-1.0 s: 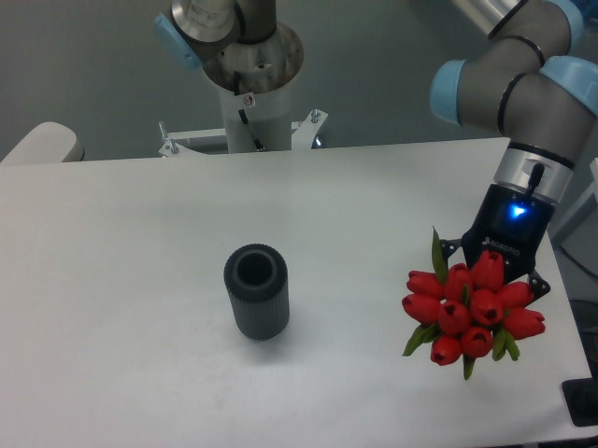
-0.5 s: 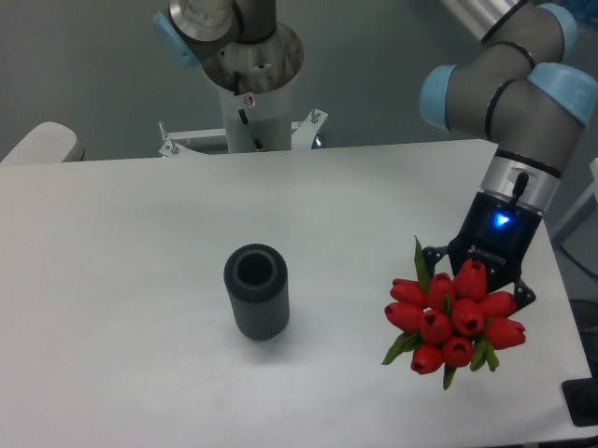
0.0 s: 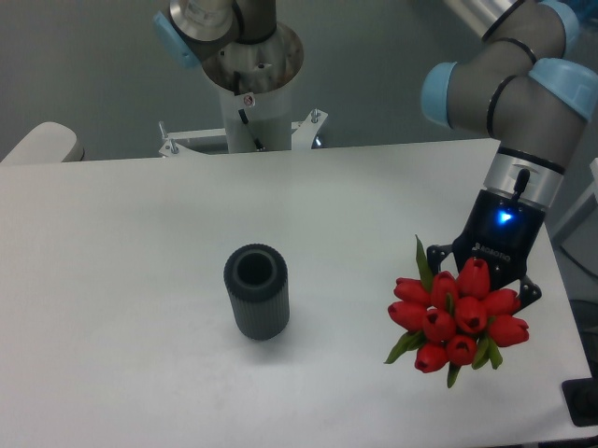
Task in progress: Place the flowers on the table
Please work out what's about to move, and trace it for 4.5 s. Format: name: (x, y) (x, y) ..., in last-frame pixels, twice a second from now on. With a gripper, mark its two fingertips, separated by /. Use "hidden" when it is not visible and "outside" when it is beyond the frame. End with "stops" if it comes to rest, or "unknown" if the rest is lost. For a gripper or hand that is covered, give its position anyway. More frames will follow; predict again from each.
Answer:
red tulip bouquet: (459, 312) (463, 307) (458, 296) (435, 285) (417, 282) (409, 290) (407, 300) stops
gripper: (460, 346)/(439, 336) (487, 330)/(466, 322) (484, 304)/(466, 296) (453, 284)/(440, 275) (429, 282)/(417, 273) (420, 285)/(407, 276) (446, 294)/(404, 267) (471, 337)/(418, 309) (477, 359)/(415, 328) (482, 366)/(416, 333)

